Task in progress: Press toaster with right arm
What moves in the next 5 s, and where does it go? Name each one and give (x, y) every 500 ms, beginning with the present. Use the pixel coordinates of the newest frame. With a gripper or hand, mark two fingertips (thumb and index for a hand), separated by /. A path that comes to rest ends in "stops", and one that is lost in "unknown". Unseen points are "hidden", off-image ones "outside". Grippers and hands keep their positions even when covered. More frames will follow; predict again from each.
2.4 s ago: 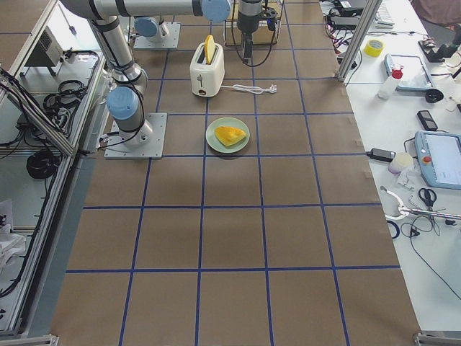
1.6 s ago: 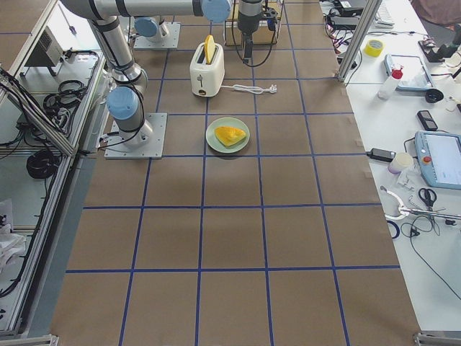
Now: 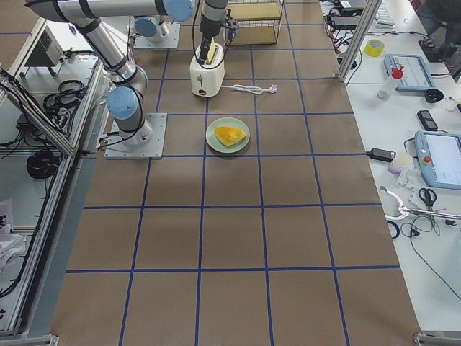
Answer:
robot gripper: (201, 63)/(202, 62) (200, 69)/(201, 68) (198, 75)/(200, 74) (197, 80)/(199, 79) (196, 77)/(198, 76) (196, 76)/(198, 76) (197, 78)/(199, 77) (198, 79)/(200, 78) (198, 81)/(200, 80) stops
human hand: outside outside outside outside outside outside outside (437, 37)/(434, 43) (439, 32)/(435, 38) (441, 26)/(438, 31) (441, 23)/(439, 28)

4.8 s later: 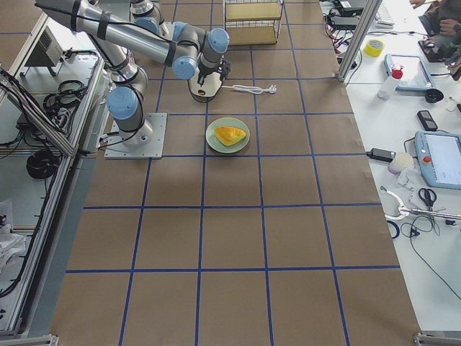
robot gripper: (199, 83)/(201, 82) (200, 85)/(202, 84) (201, 87)/(203, 86) (206, 84)/(208, 83) (215, 75)/(216, 74) (224, 67)/(225, 65) (237, 62)/(238, 61) (249, 61)/(251, 59) (252, 61)/(253, 59) (255, 61)/(256, 59) (257, 61)/(259, 59)
human hand: (442, 22)/(440, 27) (440, 25)/(437, 31) (438, 29)/(434, 36) stops

